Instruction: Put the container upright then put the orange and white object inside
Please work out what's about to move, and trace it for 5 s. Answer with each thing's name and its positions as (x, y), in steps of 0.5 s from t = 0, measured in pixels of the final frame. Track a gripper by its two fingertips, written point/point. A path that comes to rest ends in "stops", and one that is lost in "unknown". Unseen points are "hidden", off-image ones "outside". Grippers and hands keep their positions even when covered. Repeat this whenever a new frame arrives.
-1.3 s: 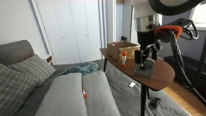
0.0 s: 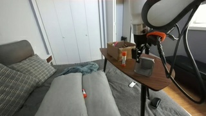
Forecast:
gray mesh container: (144, 67) (145, 65) (143, 61) (145, 61) (148, 62) stops
gripper: (146, 54)/(138, 62) (146, 57)/(141, 61) (146, 56)/(145, 56) (150, 57)/(149, 57) (155, 53)/(149, 55) (155, 44)/(143, 47) (140, 47)/(129, 51) (130, 52)/(120, 55) (127, 53)/(118, 56) (125, 54)/(119, 56) (129, 53)/(119, 56)

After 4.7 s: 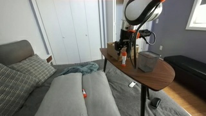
orange and white glue stick: (124, 59) (124, 59) (125, 59) (127, 52) (137, 35) (142, 40) (146, 49) (150, 56) (149, 58) (148, 60) (147, 62)
gripper: (126, 53)/(119, 55) (129, 54)/(121, 57) (126, 56)/(123, 57) (128, 49)/(125, 50) (138, 31)/(134, 32) (151, 34)/(147, 35) (153, 46)/(149, 46) (151, 52)/(148, 53) (151, 54)/(147, 55) (150, 56)/(146, 57) (150, 56)/(144, 57)

